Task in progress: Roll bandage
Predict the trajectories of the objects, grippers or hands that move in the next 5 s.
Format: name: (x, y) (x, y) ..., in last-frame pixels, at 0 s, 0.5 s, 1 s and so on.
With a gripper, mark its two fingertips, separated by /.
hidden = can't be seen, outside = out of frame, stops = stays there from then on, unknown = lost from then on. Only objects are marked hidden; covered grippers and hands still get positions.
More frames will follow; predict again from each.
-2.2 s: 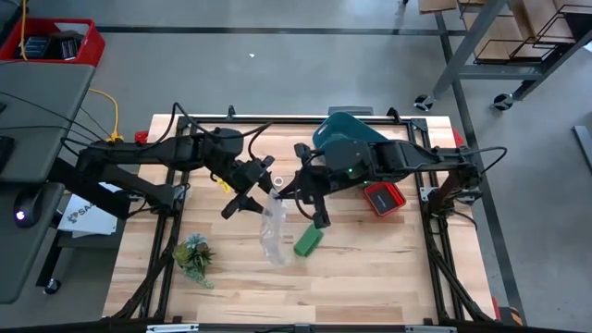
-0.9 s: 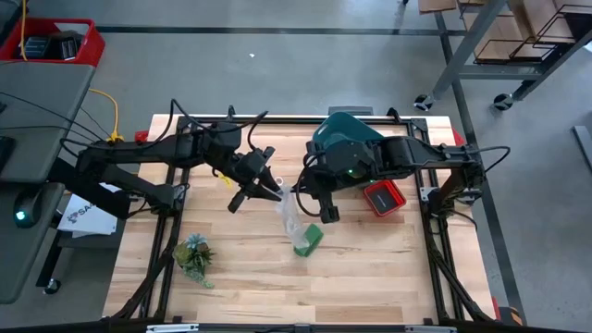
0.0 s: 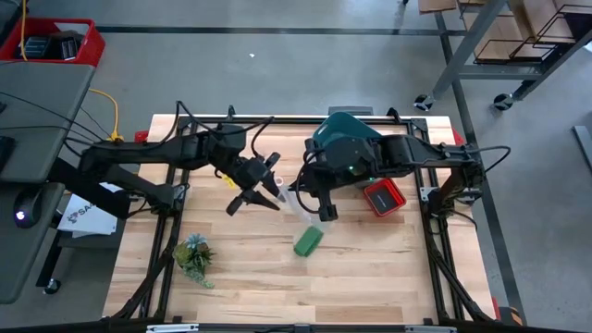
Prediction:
clear plastic zip bag: (304, 206) (301, 210) (299, 195) (294, 200) (303, 197) (305, 195) (305, 196) (304, 197) (305, 196) (325, 180) (353, 187)
robot's left gripper: (284, 203)/(280, 209) (275, 209)/(275, 209) (278, 190)/(278, 190) (275, 188)/(275, 188) (292, 188)/(292, 188) (299, 187)/(299, 187) (298, 190)/(298, 190) (287, 199)/(287, 199) (289, 197)/(288, 198) (289, 188)/(285, 200) (289, 216)/(289, 227)
robot's right gripper: (290, 189)/(290, 189) (292, 187)/(292, 187) (296, 185)/(298, 177) (310, 180)/(319, 173) (293, 195)/(301, 189) (297, 189)/(305, 183) (310, 184)/(311, 183) (316, 182)/(316, 182) (313, 179)/(313, 179) (315, 173)/(315, 173) (352, 177)/(352, 177)

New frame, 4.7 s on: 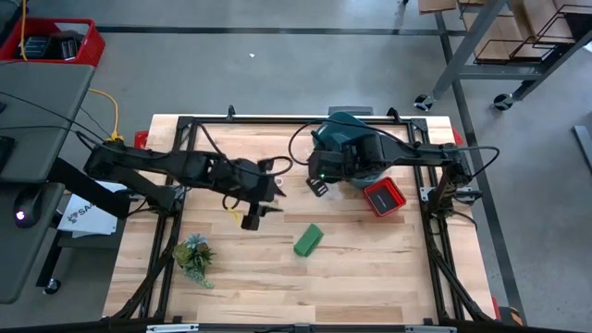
clear plastic zip bag: (333, 174) (366, 196) (375, 199) (374, 197) (373, 196) (371, 194) (371, 194) (371, 194) (363, 193) (355, 193) (337, 195)
green bandage roll: (308, 240) (308, 240) (308, 240) (308, 240) (308, 240) (308, 240) (308, 240) (310, 240) (307, 228) (304, 216) (300, 201)
robot's left gripper: (285, 198)/(282, 211) (292, 225)/(294, 234) (301, 230)/(307, 237) (297, 231)/(305, 238) (299, 229)/(308, 235) (304, 229)/(313, 238) (298, 228)/(310, 241) (299, 234)/(312, 247) (296, 236)/(308, 248) (297, 231)/(298, 233) (292, 177)/(293, 179)
robot's right gripper: (327, 169)/(327, 169) (364, 185)/(364, 185) (373, 185)/(373, 185) (372, 185)/(372, 185) (371, 185)/(371, 185) (368, 185)/(368, 185) (368, 185)/(368, 185) (367, 185)/(367, 185) (366, 185)/(366, 185) (361, 187)/(361, 187) (320, 203)/(320, 203)

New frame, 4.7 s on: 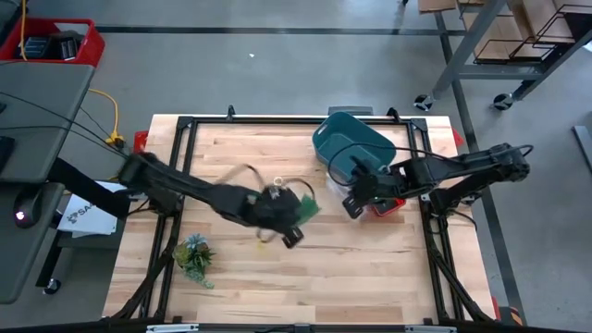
clear plastic zip bag: (352, 192) (327, 197) (307, 208) (301, 218) (306, 211) (308, 206) (311, 202) (308, 199) (302, 190) (302, 185) (297, 180)
green bandage roll: (303, 211) (298, 195) (294, 183) (292, 181) (292, 185) (291, 190) (290, 197) (289, 215) (287, 221) (286, 217) (290, 209)
robot's left gripper: (298, 213)/(299, 215) (298, 176)/(299, 179) (296, 188)/(298, 191) (296, 189)/(297, 191) (296, 188)/(297, 190) (290, 190)/(291, 192) (292, 209)/(293, 211) (289, 223)/(289, 226) (283, 229)/(283, 231) (284, 224)/(284, 225) (289, 217)/(290, 218)
robot's right gripper: (349, 193)/(349, 193) (300, 204)/(300, 204) (294, 209)/(294, 209) (292, 207)/(292, 207) (291, 202)/(291, 202) (293, 190)/(293, 190) (291, 185)/(291, 185) (293, 195)/(293, 195) (297, 200)/(297, 200) (298, 190)/(298, 190) (296, 197)/(296, 197)

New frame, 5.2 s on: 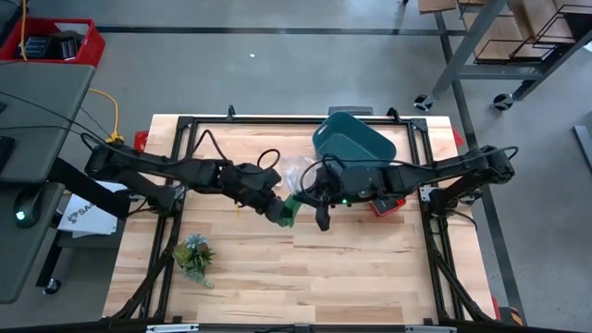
clear plastic zip bag: (296, 178) (292, 178) (294, 178) (299, 181) (294, 213) (287, 252) (287, 268) (285, 274) (283, 257) (284, 252) (286, 253)
green bandage roll: (291, 208) (295, 203) (295, 186) (300, 185) (291, 217) (278, 255) (280, 280) (280, 286) (282, 265) (285, 259) (286, 259)
robot's left gripper: (291, 215)/(292, 215) (299, 208)/(299, 209) (296, 187)/(296, 188) (298, 185)/(300, 190) (287, 208)/(293, 216) (272, 243)/(278, 249) (279, 248)/(284, 250) (247, 232)/(246, 239) (259, 211)/(253, 228) (270, 223)/(262, 236) (273, 229)/(267, 242)
robot's right gripper: (293, 198)/(293, 198) (291, 203)/(291, 203) (292, 214)/(292, 214) (290, 213)/(290, 213) (284, 247)/(284, 247) (279, 280)/(279, 280) (280, 285)/(280, 285) (282, 279)/(282, 279) (283, 256)/(283, 256) (287, 249)/(287, 249) (288, 249)/(288, 249)

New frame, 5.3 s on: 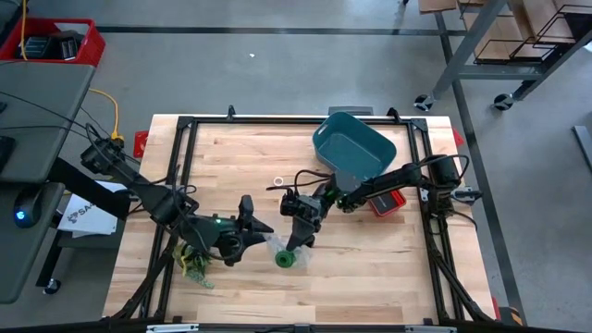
clear plastic zip bag: (287, 253) (281, 253) (271, 252) (270, 221) (277, 196) (267, 182) (259, 173) (260, 172) (262, 171) (265, 172) (265, 189)
green bandage roll: (286, 258) (280, 257) (272, 254) (272, 222) (280, 199) (273, 186) (265, 177) (266, 175) (268, 175) (270, 177) (270, 191)
robot's left gripper: (273, 232)/(271, 238) (266, 237)/(265, 238) (254, 235)/(254, 236) (250, 210)/(250, 211) (261, 192)/(261, 193) (246, 167)/(246, 167) (245, 163)/(245, 163) (246, 159)/(246, 160) (247, 160)/(247, 161) (251, 163)/(251, 164) (244, 166)/(244, 166)
robot's right gripper: (288, 249)/(288, 249) (281, 242)/(281, 242) (279, 243)/(278, 245) (289, 205)/(288, 204) (302, 198)/(302, 193) (297, 197)/(296, 185) (293, 197)/(291, 185) (289, 200)/(287, 188) (285, 201)/(283, 189) (282, 197)/(281, 188) (288, 210)/(288, 209)

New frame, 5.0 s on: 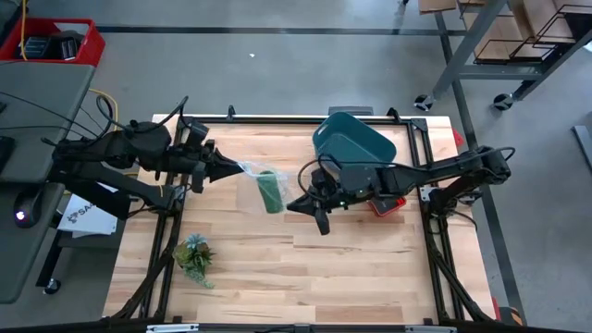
clear plastic zip bag: (265, 189) (265, 188) (265, 187) (265, 186) (273, 191) (278, 189) (281, 189) (257, 194) (250, 198) (262, 190) (267, 180)
green bandage roll: (270, 191) (268, 190) (266, 188) (264, 186) (272, 196) (277, 194) (284, 193) (256, 197) (246, 202) (261, 198) (272, 190)
robot's left gripper: (244, 166)/(244, 166) (240, 175)/(240, 176) (240, 175)/(240, 176) (252, 179)/(252, 180) (259, 186)/(258, 187) (265, 177)/(265, 178) (265, 176)/(265, 177) (234, 196)/(234, 197) (254, 193)/(254, 194) (255, 179)/(254, 180) (256, 168)/(255, 168)
robot's right gripper: (288, 210)/(288, 209) (294, 213)/(294, 213) (298, 200)/(299, 190) (298, 188)/(299, 175) (295, 194)/(294, 180) (295, 207)/(293, 194) (293, 192)/(293, 184) (300, 189)/(300, 189) (303, 205)/(304, 196) (287, 209)/(288, 195) (285, 202)/(287, 187)

